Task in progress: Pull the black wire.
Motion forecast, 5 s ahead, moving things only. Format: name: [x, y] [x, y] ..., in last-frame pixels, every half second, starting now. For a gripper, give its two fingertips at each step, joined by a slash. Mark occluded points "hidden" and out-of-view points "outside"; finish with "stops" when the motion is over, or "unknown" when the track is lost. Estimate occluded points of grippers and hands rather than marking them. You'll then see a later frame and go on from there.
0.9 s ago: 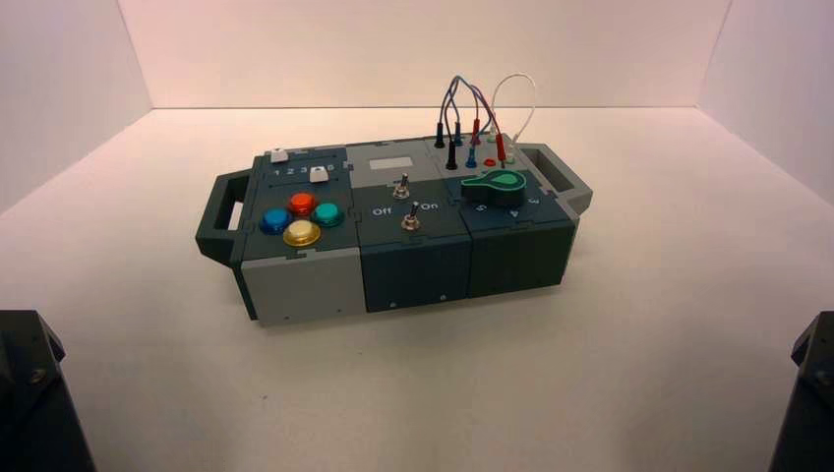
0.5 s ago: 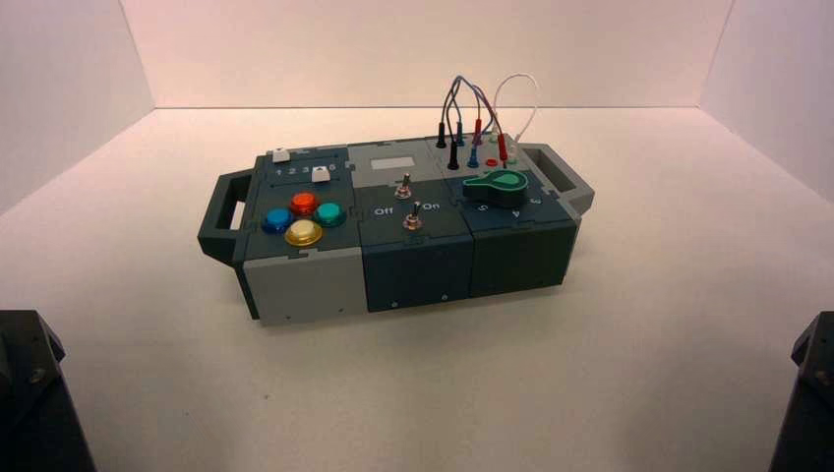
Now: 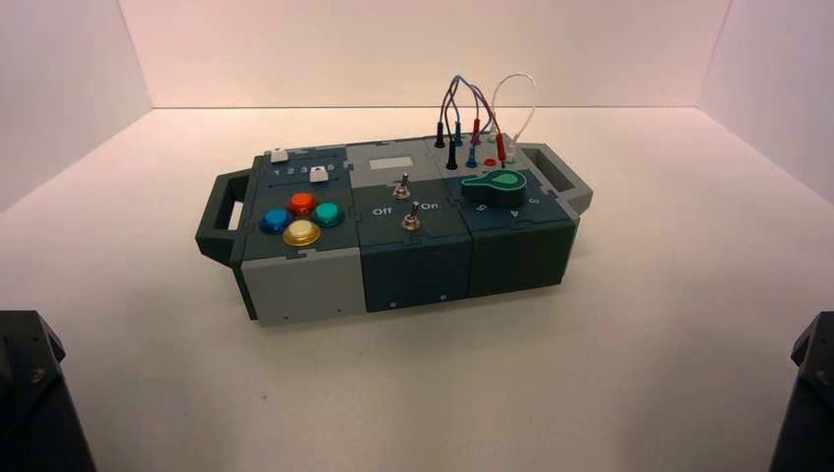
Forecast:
robot's left gripper: outside outside outside [184, 3]/[184, 3] [185, 4]/[185, 4] [185, 4]/[185, 4] [183, 0]/[183, 0] outside outside outside outside
robot's right gripper: outside outside [583, 28]/[608, 35] [491, 119]/[544, 122] [432, 156]/[491, 147] [427, 156]/[483, 143] [431, 147]/[487, 135] [436, 147]/[492, 136] [429, 149]/[485, 138] [421, 153]/[476, 143] [449, 151]/[455, 150]

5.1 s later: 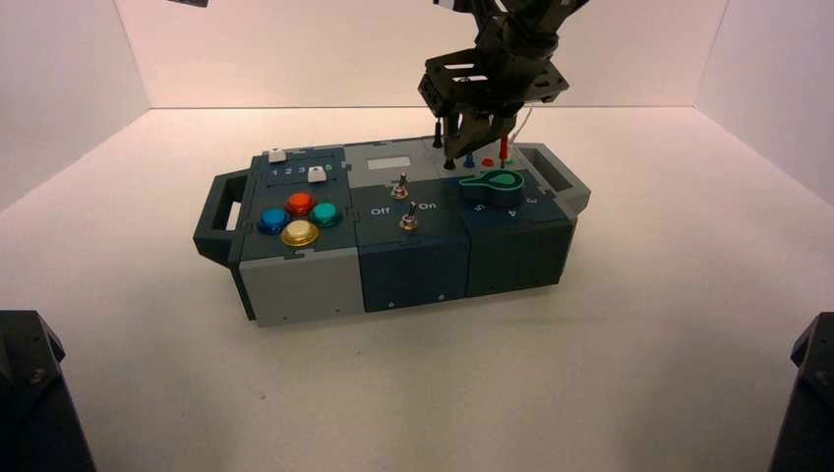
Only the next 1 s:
black wire with plugs: [446, 125] [440, 104] [448, 123]
robot's right gripper: [449, 151]/[455, 150] [441, 106]/[447, 106] [427, 96]/[476, 91]

